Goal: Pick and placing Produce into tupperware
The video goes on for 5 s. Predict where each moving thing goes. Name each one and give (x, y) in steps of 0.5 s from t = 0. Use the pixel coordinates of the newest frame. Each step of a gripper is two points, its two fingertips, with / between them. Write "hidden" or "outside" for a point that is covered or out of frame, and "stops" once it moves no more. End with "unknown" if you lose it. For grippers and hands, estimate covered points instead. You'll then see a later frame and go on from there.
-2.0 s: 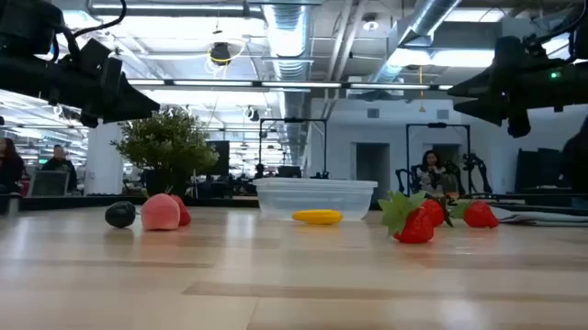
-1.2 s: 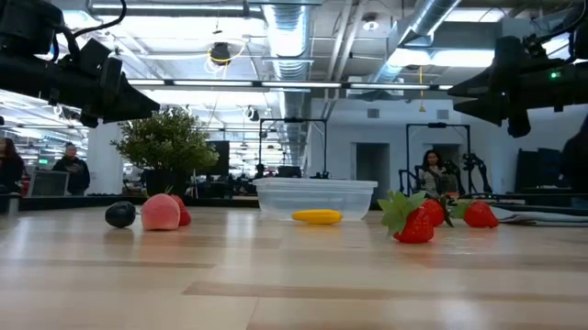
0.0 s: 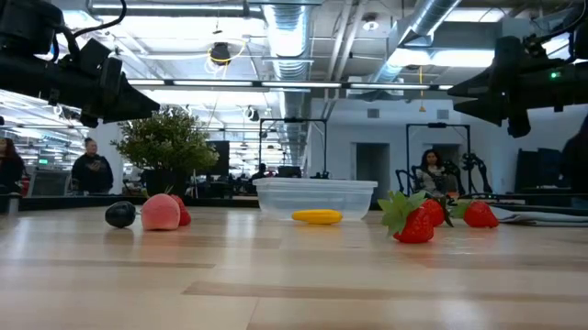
robot's right gripper: (447, 93)/(454, 109) (447, 93)/(454, 109) (447, 95)/(455, 108) (447, 93)/(453, 107) (448, 79)/(450, 102) (471, 68)/(467, 90) (489, 124)/(479, 142) (488, 198)/(485, 196) (480, 232)/(483, 222) (472, 230)/(474, 222) (471, 233)/(472, 227)

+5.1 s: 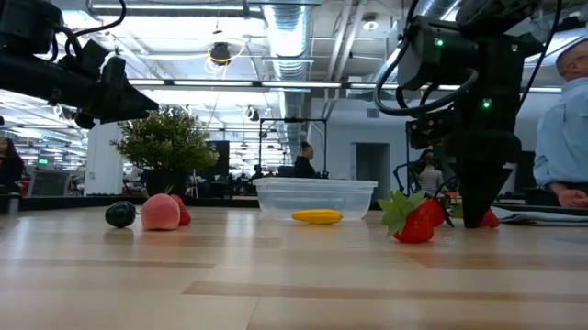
red toy strawberry: (479, 214) (479, 214) (476, 207) (444, 164) (358, 109) (327, 125) (335, 203) (343, 206) stops
robot's right gripper: (471, 233)/(472, 227) (473, 233)/(474, 228) (473, 229)/(475, 224) (440, 175)/(443, 172) (335, 105)/(346, 110) (310, 123)/(323, 129) (306, 166)/(311, 168) (354, 119)/(358, 122) (370, 77)/(376, 85) (372, 87)/(384, 100) (394, 152)/(406, 154)

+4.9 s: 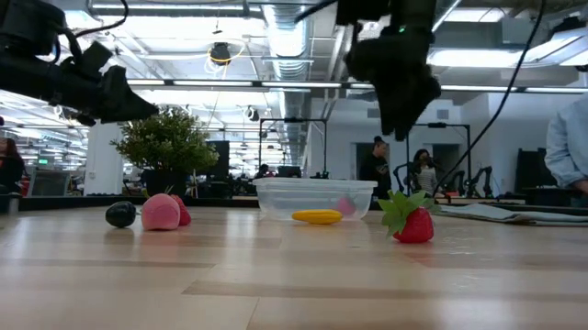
red toy strawberry: hidden hidden hidden hidden hidden hidden hidden (398, 158) (319, 104) (309, 130) (308, 190)
robot's right gripper: (386, 138)/(399, 143) (408, 196)/(414, 189) (408, 212)/(416, 202) (409, 218)/(417, 209) (409, 231)/(419, 222) (410, 229)/(416, 223) (415, 226)/(420, 220) (393, 170)/(398, 167) (311, 110)/(320, 114) (301, 136)/(311, 140) (301, 192)/(311, 192)

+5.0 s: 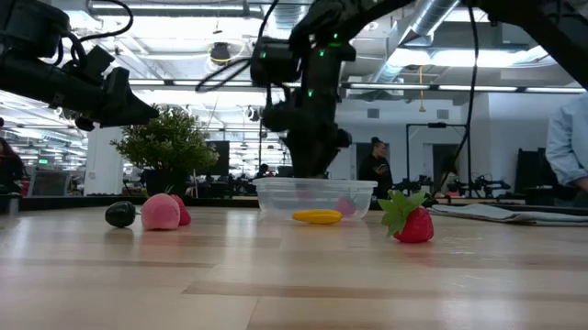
red toy strawberry: (308, 190) (309, 197) (311, 204) stops
leafy red toy strawberry: (409, 219) (409, 219) (409, 219) (409, 219) (409, 219) (409, 219) (409, 219) (409, 219) (409, 219) (407, 220) (393, 182)
robot's right gripper: (300, 189)/(311, 189) (299, 201)/(312, 200) (300, 174)/(312, 175) (341, 104)/(347, 112) (375, 43)/(373, 64) (422, 87)/(387, 106) (425, 190)/(384, 184) (448, 243)/(404, 229) (432, 244)/(397, 231) (423, 244)/(401, 235) (419, 213)/(403, 208)

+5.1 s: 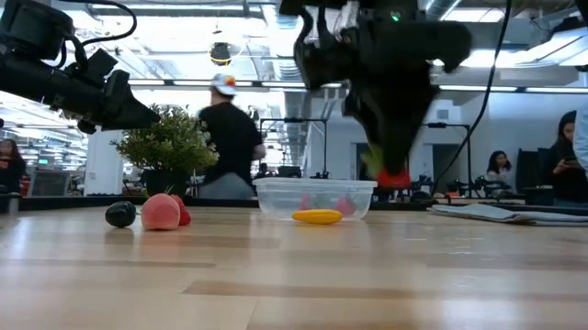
leafy red toy strawberry: (388, 168) (306, 89) (297, 161) (298, 196) (296, 205) stops
yellow toy corn: (317, 216) (317, 216) (317, 216) (317, 216) (317, 216) (317, 216) (317, 216) (317, 216) (317, 216) (317, 216) (304, 217)
robot's right gripper: (395, 179)/(384, 178) (299, 90)/(307, 97) (290, 161)/(298, 163) (291, 201)/(299, 201) (292, 155)/(303, 159) (300, 121)/(314, 131) (309, 147)/(332, 152) (320, 183)/(345, 186) (314, 206)/(337, 207) (309, 222)/(333, 224) (308, 229)/(325, 229)

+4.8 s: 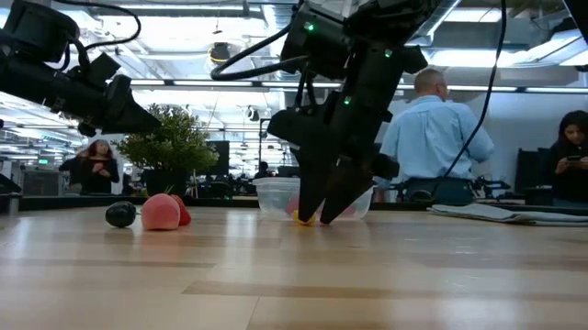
yellow toy corn: (305, 217) (301, 215) (297, 203) (294, 186) (297, 171) (302, 169) (313, 188) (316, 203) (313, 208) stops
robot's left gripper: (151, 130)/(159, 126) (151, 131)/(159, 127) (151, 131)/(159, 127) (151, 131)/(159, 127) (151, 131)/(159, 127) (151, 131)/(159, 127) (151, 131)/(159, 127) (151, 132)/(159, 128) (151, 132)/(159, 128) (154, 124)/(161, 119) (173, 91)/(169, 82)
robot's right gripper: (303, 227)/(326, 229) (313, 229)/(322, 229) (313, 226)/(320, 226) (307, 193)/(313, 194) (308, 164)/(314, 165) (314, 172)/(318, 172) (311, 182)/(316, 182) (309, 195)/(314, 195) (306, 195)/(319, 195) (303, 102)/(318, 105) (370, 83)/(382, 89)

